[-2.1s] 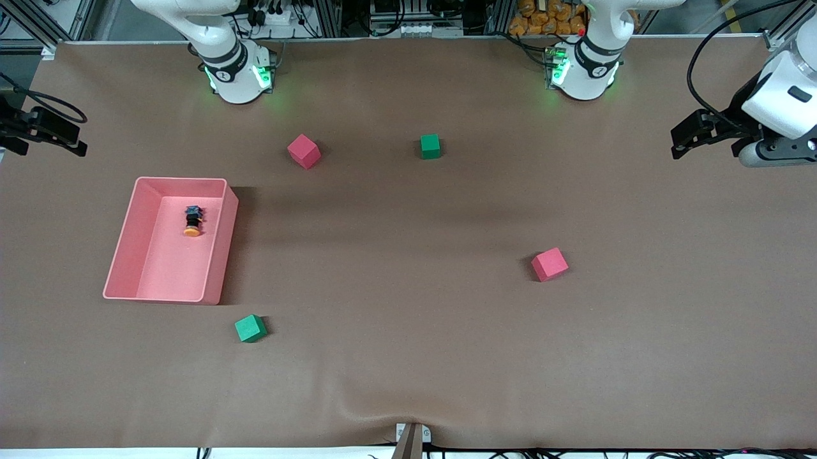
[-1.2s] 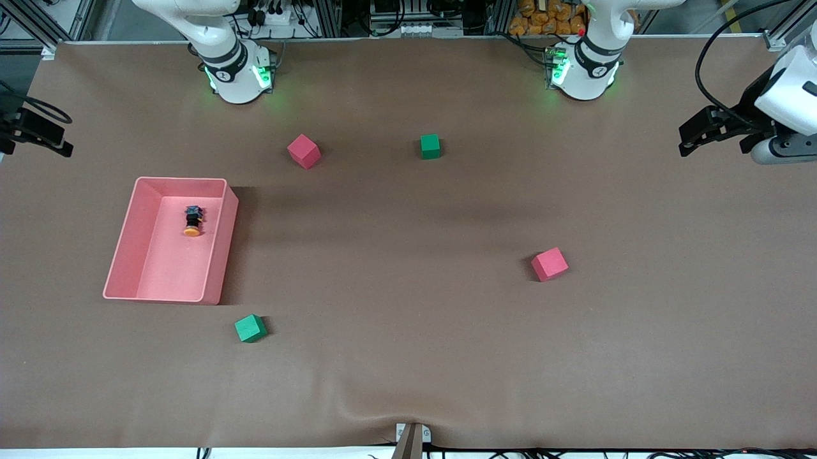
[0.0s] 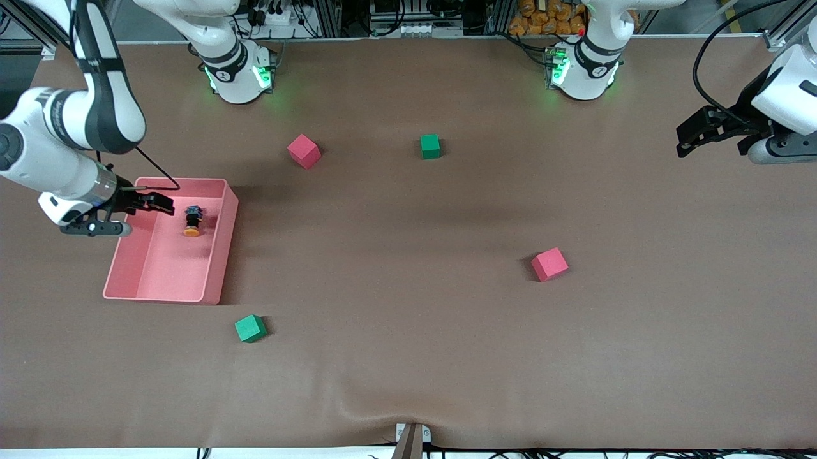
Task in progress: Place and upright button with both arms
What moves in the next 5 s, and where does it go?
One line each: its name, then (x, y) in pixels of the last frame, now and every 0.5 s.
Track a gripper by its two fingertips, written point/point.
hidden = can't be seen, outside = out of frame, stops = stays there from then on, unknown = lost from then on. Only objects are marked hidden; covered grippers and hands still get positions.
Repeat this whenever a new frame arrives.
black push button with orange cap: (193, 221) (193, 221) (193, 221) (193, 221) (193, 221) (193, 221) (192, 221) (186, 225) (177, 231) hidden hidden
robot's left gripper: (681, 153)/(738, 150) (673, 168)/(729, 166) (674, 174)/(730, 171) (668, 177)/(723, 175) (666, 175)/(722, 174) (666, 174)/(722, 174) (662, 177)/(717, 178) (659, 183)/(714, 184) (657, 183)/(712, 184) (661, 183)/(716, 184) (667, 179)/(722, 179)
robot's right gripper: (134, 211)/(170, 211) (146, 217)/(179, 217) (158, 218)/(189, 218) (162, 220)/(193, 220) (169, 221)/(200, 220) (178, 219)/(208, 217) (189, 218)/(203, 218) (183, 227)/(197, 226) (177, 227)/(194, 225) (249, 222)/(266, 214) (353, 226)/(369, 220)

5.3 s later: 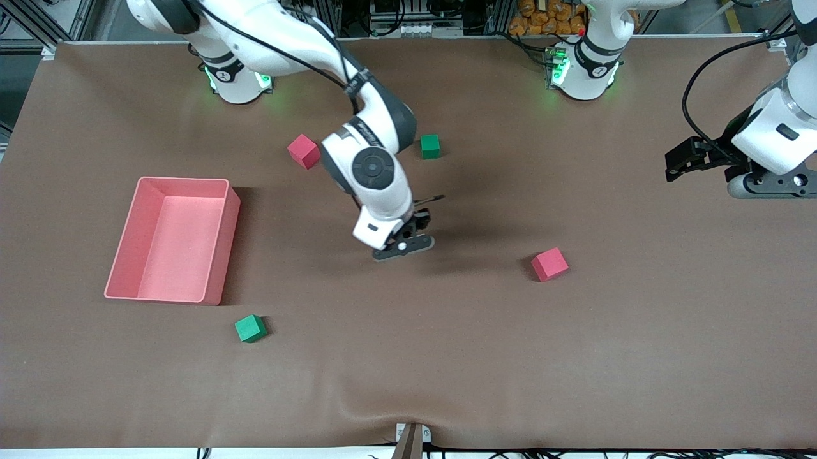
robot's left gripper: (670, 177)/(725, 177) (683, 174)/(738, 172) (684, 172)/(740, 171) (679, 171)/(735, 171) (674, 171)/(728, 172) (673, 171)/(728, 173) (668, 172)/(721, 173) (609, 187)/(659, 192) (524, 201)/(569, 196) (456, 231)/(493, 221) (440, 228)/(476, 219)
robot's right gripper: (397, 238)/(413, 233) (434, 232)/(449, 228) (429, 234)/(454, 227) (404, 247)/(439, 240) (359, 247)/(398, 242) (282, 251)/(325, 246) (161, 247)/(208, 238) (67, 186)/(121, 178) (33, 151)/(90, 142) (18, 146)/(77, 138) (15, 141)/(73, 134)

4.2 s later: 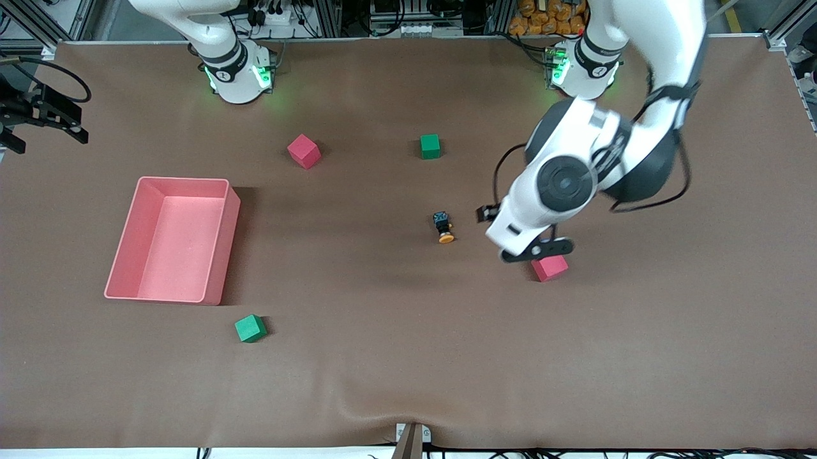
robot's left gripper: (490, 216)/(532, 210) (444, 230)/(480, 219) (439, 230)/(473, 221) (430, 228)/(464, 220) (428, 226)/(461, 219) (429, 224)/(458, 218) (430, 224)/(455, 218) (429, 223)/(452, 218) (432, 223)/(449, 219) (432, 222)/(445, 219) (424, 225)/(438, 223)
robot's right gripper: (27, 149)/(85, 139) (13, 144)/(71, 136) (6, 141)/(64, 135) (14, 157)/(71, 151) (1, 164)/(57, 160) (14, 169)/(68, 166) stops

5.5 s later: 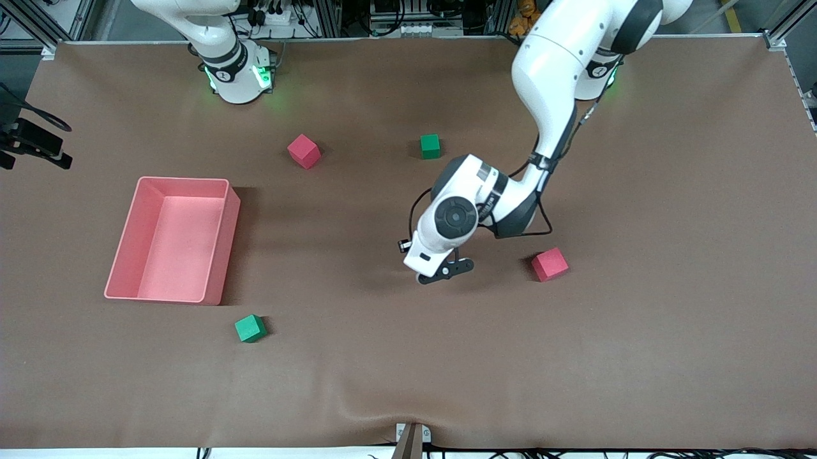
robot's left gripper: (413, 246)/(427, 242) (409, 259)/(424, 253) (400, 261)/(415, 253) (399, 267)/(412, 259) (402, 266)/(415, 260) (391, 264)/(415, 252) (377, 248)/(405, 230) (376, 220)/(412, 200) (489, 229)/(535, 210) (609, 227)/(663, 214) (661, 207)/(718, 197)

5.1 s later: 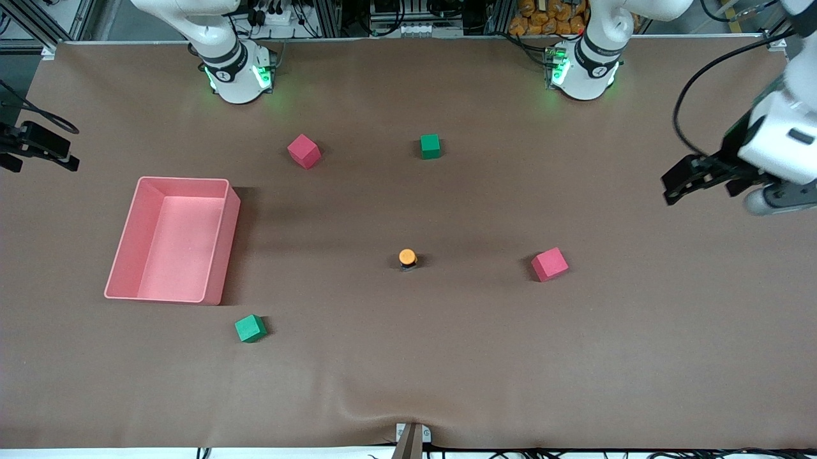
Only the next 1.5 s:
robot's left gripper: (668, 202)/(726, 193) (686, 172)/(742, 166) (684, 155)/(739, 150) (684, 148)/(740, 148)

